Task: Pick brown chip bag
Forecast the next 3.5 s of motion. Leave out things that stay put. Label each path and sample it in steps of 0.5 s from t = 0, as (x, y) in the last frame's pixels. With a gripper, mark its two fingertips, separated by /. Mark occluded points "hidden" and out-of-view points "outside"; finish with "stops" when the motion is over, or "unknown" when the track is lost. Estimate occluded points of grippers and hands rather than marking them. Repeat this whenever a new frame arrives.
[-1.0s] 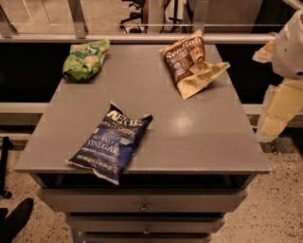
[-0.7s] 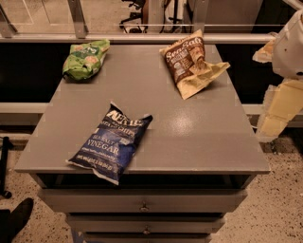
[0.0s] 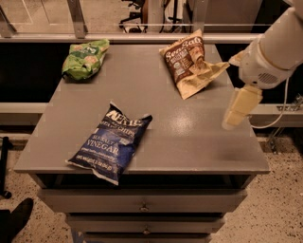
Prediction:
brown chip bag: (190, 65) (190, 65) (190, 65) (190, 65) (191, 63) (193, 60) (189, 60) (185, 61)
robot gripper: (227, 127)/(230, 62) (207, 110)/(214, 52) (196, 94)/(206, 42) (188, 87)/(199, 42) (183, 82)/(191, 53) (183, 77)/(187, 67) (181, 76)/(183, 69) (177, 77)/(179, 70)

